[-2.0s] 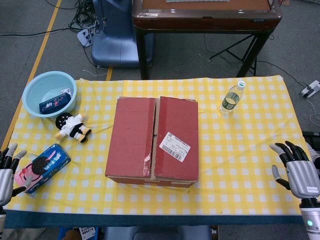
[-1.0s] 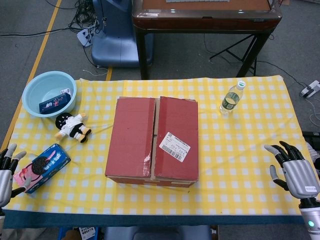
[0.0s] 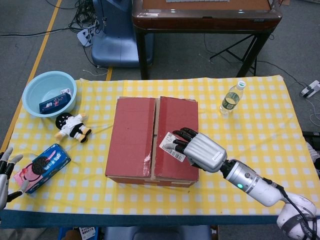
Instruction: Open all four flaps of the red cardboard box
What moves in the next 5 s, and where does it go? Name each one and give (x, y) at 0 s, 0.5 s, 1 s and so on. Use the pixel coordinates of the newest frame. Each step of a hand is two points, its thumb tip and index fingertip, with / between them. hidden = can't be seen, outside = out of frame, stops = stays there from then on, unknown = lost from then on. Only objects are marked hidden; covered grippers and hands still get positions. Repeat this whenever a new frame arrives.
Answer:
red cardboard box: (153, 141) (153, 141) (153, 141) (153, 141) (153, 140) (153, 140) (154, 140) (159, 139) (164, 140) stops
left robot hand: (27, 181)/(22, 155) (24, 181)/(18, 157) (23, 182)/(18, 158) (25, 182)/(22, 160) (25, 181)/(21, 160) (24, 180)/(20, 158) (26, 178)/(22, 156) (28, 177)/(25, 155) (33, 174)/(32, 152) (57, 165)/(60, 146) (101, 153)/(114, 142)
right robot hand: (189, 157)/(165, 146) (161, 157)/(144, 151) (158, 155)/(142, 149) (160, 154)/(149, 151) (166, 150)/(153, 146) (175, 142)/(162, 137) (190, 134)/(178, 127) (212, 130)/(199, 123) (234, 131)/(221, 125) (245, 136)/(231, 129) (249, 139)/(234, 131)

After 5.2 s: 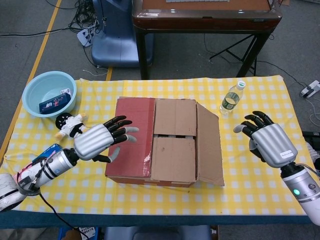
red cardboard box: (162, 142) (162, 142) (162, 142) (162, 142) (162, 142) (161, 141) (159, 141) (154, 142) stops
left robot hand: (119, 148)/(136, 140) (144, 155)/(156, 150) (150, 157)/(159, 151) (148, 157)/(155, 153) (143, 153)/(150, 148) (129, 144)/(135, 137) (109, 132)/(115, 124) (94, 124)/(98, 118) (83, 124)/(86, 113) (68, 132)/(69, 112) (64, 141)/(65, 121)
right robot hand: (251, 141)/(234, 131) (253, 139)/(236, 130) (257, 140)/(240, 131) (257, 140)/(240, 131) (259, 139)/(241, 130) (259, 136)/(241, 128) (258, 134)/(240, 126) (253, 135)/(236, 127) (234, 139)/(220, 125) (211, 140)/(196, 115) (193, 138)/(178, 113)

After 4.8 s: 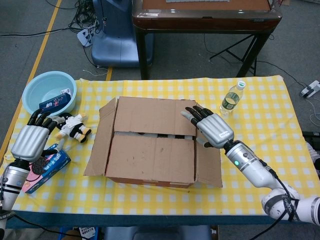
red cardboard box: (154, 142) (154, 142) (154, 142) (154, 142) (154, 138) (154, 132) (154, 142) stops
left robot hand: (63, 140)/(64, 119) (66, 142)/(67, 122) (65, 144)/(67, 123) (64, 143)/(66, 123) (62, 143)/(64, 123) (59, 143)/(60, 122) (61, 138)/(62, 119) (66, 137)/(68, 119) (61, 142)/(63, 124) stops
right robot hand: (197, 139)/(182, 113) (187, 138)/(172, 113) (188, 136)/(170, 108) (190, 118)/(173, 84) (189, 94)/(181, 61) (195, 84)/(190, 52) (202, 92)/(195, 61) (207, 126)/(193, 110) (197, 137)/(183, 130) (193, 141)/(181, 136) (193, 142)/(181, 139)

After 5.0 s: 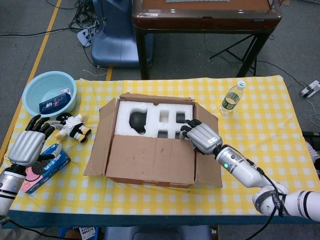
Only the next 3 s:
red cardboard box: (154, 141) (154, 141) (154, 141) (154, 141) (154, 143) (153, 151) (153, 153)
left robot hand: (61, 145)/(63, 127) (65, 144)/(66, 125) (69, 145)/(70, 125) (70, 145)/(71, 126) (70, 145)/(71, 126) (68, 145)/(70, 126) (55, 145)/(56, 126)
right robot hand: (193, 142)/(181, 139) (198, 139)/(183, 139) (208, 139)/(187, 140) (218, 154)/(195, 160) (214, 175)/(193, 187) (214, 173)/(193, 185) (232, 158)/(212, 157)

